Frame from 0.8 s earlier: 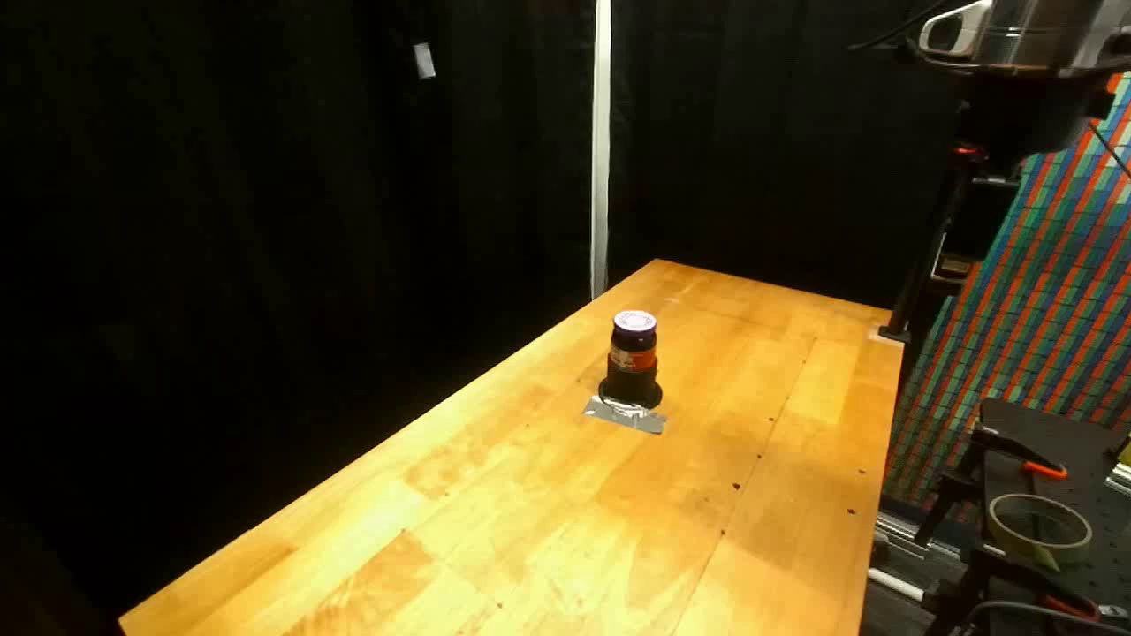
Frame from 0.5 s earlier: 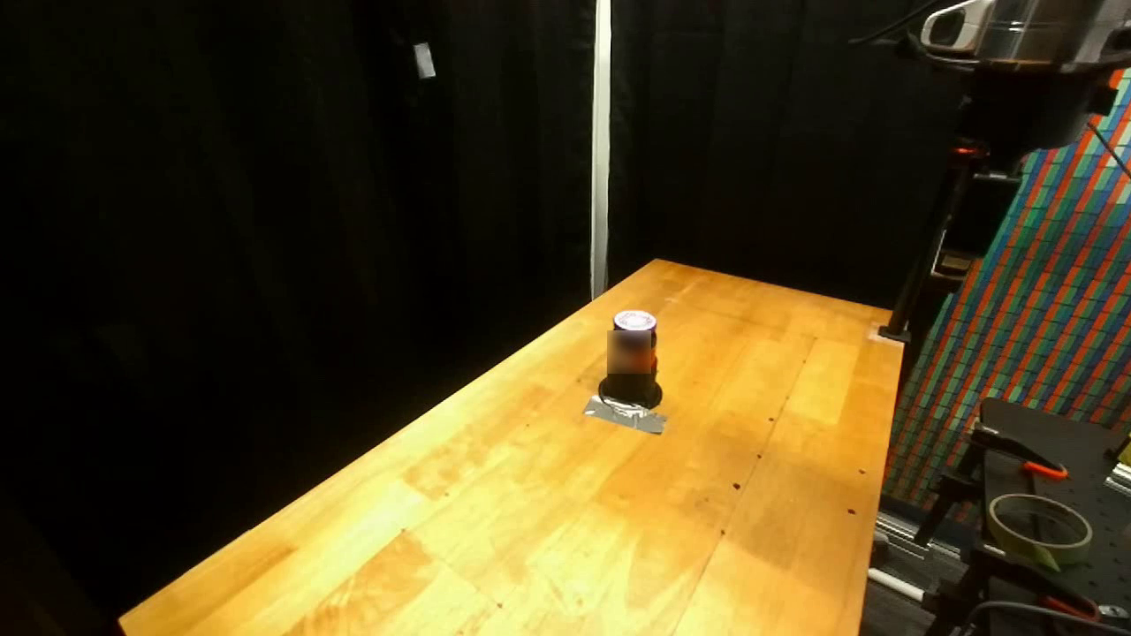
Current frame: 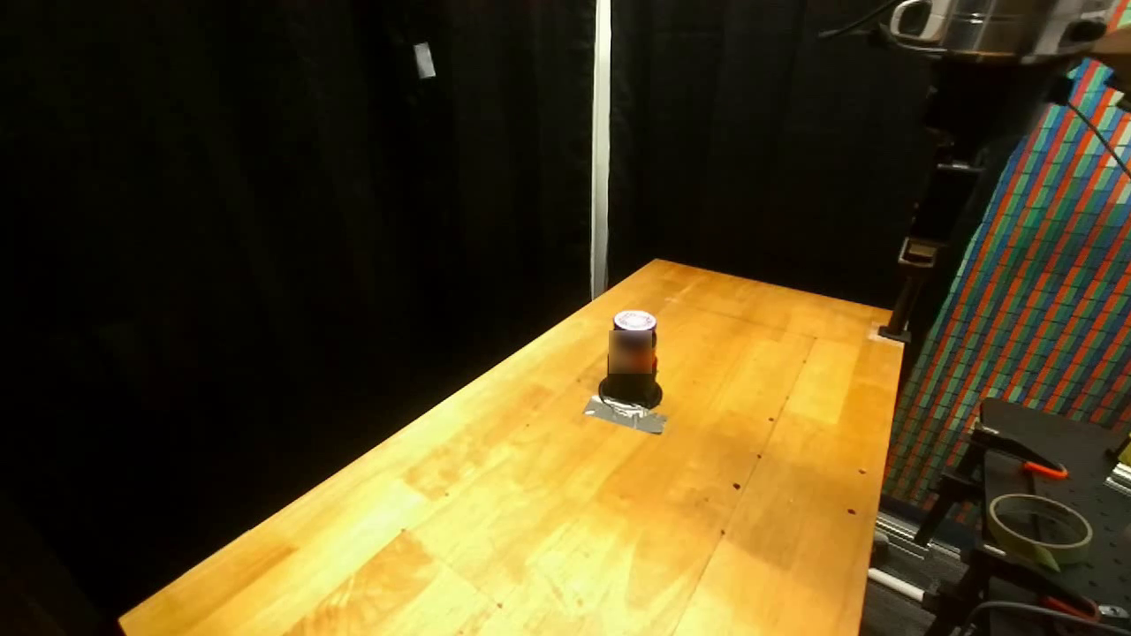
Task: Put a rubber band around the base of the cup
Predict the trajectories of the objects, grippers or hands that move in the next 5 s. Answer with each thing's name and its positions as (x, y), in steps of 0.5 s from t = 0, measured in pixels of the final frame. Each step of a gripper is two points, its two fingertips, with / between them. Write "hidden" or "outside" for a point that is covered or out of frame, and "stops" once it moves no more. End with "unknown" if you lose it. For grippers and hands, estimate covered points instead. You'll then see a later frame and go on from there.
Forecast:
thin rubber band: (917, 253) (755, 234) (690, 263) (631, 295) (626, 320) (625, 320) (624, 316) (628, 322) (631, 328) (638, 333) (647, 344)
gripper: (917, 230)/(905, 271) (765, 218)/(744, 254) (662, 246)/(631, 275) (646, 290)/(615, 315) (644, 317)/(613, 342) (644, 316)/(612, 341) (642, 313)/(608, 337) (642, 309)/(606, 334) (640, 329)/(608, 354) (660, 329)/(627, 351) (683, 343)/(650, 366)

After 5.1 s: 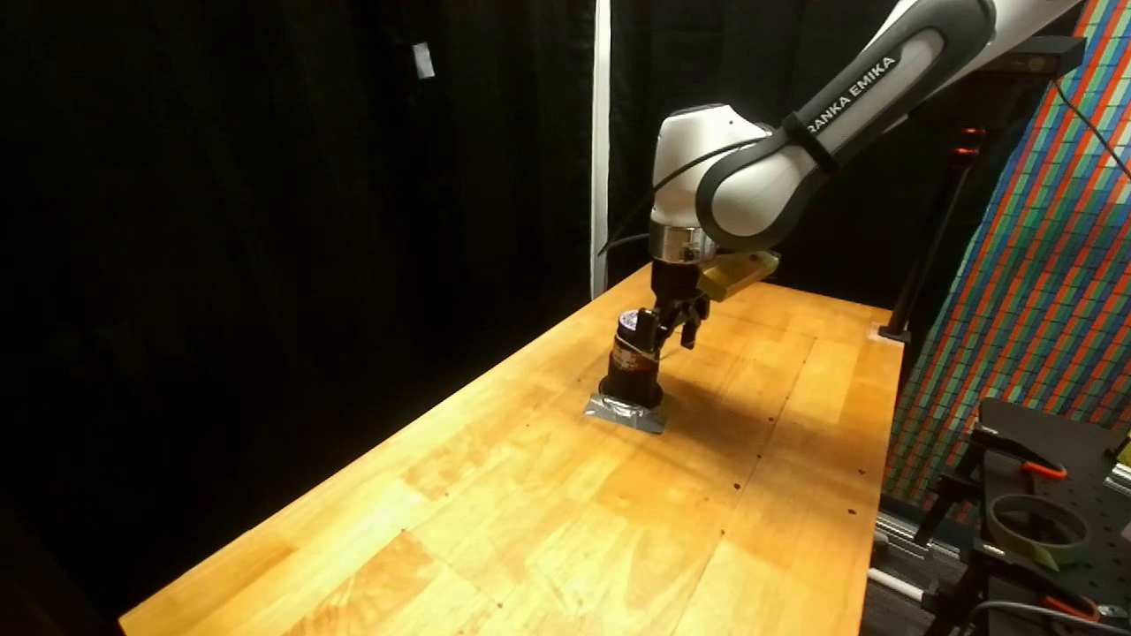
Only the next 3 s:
gripper: (686, 346)/(653, 368) (688, 361)/(666, 373) (677, 347)/(674, 348) (663, 312)/(659, 314) (655, 323)/(650, 325) (706, 359)/(685, 374) (839, 384)/(819, 431)

